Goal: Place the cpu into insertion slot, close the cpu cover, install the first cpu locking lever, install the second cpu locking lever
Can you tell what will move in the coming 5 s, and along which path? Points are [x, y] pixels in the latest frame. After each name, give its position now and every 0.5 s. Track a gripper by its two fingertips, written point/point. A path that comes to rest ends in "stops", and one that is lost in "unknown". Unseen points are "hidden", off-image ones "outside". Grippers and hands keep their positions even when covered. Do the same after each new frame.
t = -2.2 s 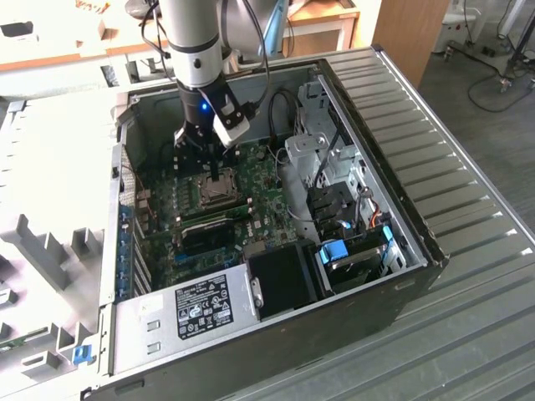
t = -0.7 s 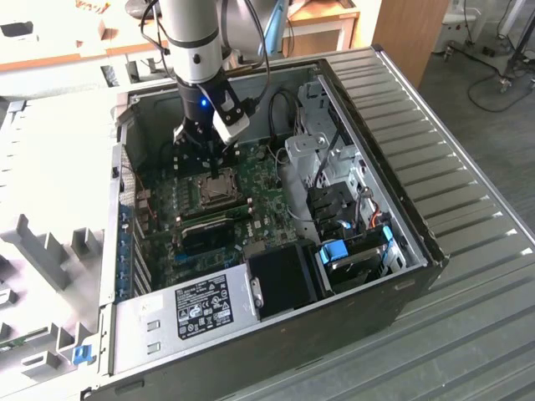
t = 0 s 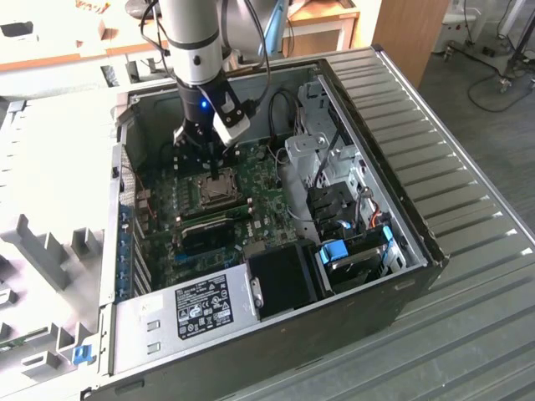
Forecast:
black robot gripper: [213, 180]/[217, 180] [214, 182]/[217, 181] [214, 183]/[217, 182] [214, 185]/[217, 184] [214, 186]/[217, 185] [214, 187]/[217, 186] [213, 188]/[216, 187] [211, 190]/[215, 189] stops

